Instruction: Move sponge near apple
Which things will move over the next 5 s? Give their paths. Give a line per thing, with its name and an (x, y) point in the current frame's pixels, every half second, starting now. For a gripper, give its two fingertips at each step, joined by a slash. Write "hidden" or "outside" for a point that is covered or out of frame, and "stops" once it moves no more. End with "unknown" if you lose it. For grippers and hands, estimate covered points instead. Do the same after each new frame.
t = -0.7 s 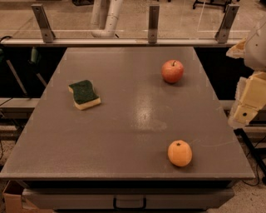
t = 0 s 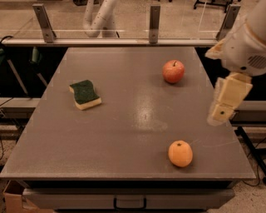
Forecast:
green and yellow sponge: (84, 95) (84, 95) (84, 95) (84, 95) (84, 95) (84, 95) (84, 94) (86, 90) (96, 79) (121, 58) (137, 45)
robot gripper: (214, 122)/(206, 55) (185, 118)/(179, 55) (157, 114)/(151, 55) (129, 108)/(126, 55) (107, 103)/(110, 56) (99, 107)/(105, 63) (89, 106)/(96, 74) (87, 100)/(92, 79) (98, 87)/(103, 70) (122, 69)/(129, 49) (138, 56)/(146, 35)

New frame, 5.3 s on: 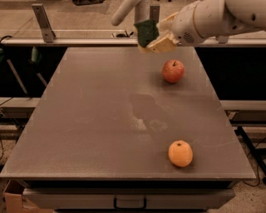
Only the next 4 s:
green and yellow sponge: (148, 36) (173, 27) (195, 27) (200, 38) (197, 51) (188, 61) (185, 67) (184, 69) (184, 69)
robot gripper: (148, 47)/(157, 26) (173, 40)/(183, 18) (196, 40)/(205, 18) (201, 48)/(210, 29) (201, 56)/(205, 44) (194, 66)/(197, 54) (191, 76)/(193, 61) (192, 84)/(196, 58) (199, 88)/(207, 44)

